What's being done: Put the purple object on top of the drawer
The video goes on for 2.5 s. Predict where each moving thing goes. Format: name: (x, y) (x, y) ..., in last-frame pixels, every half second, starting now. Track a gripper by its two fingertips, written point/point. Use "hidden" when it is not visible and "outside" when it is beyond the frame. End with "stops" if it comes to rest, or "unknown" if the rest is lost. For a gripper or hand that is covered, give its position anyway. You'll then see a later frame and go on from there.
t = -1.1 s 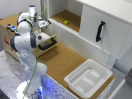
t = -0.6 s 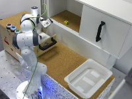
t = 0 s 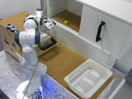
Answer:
dark purple cube: hidden hidden hidden (39, 34) (36, 26) (33, 20)
gripper: (43, 32)/(38, 35) (43, 33)/(38, 36) (43, 33)/(39, 36) (40, 31)/(38, 32) (35, 21)/(34, 23) (34, 17)/(32, 19)

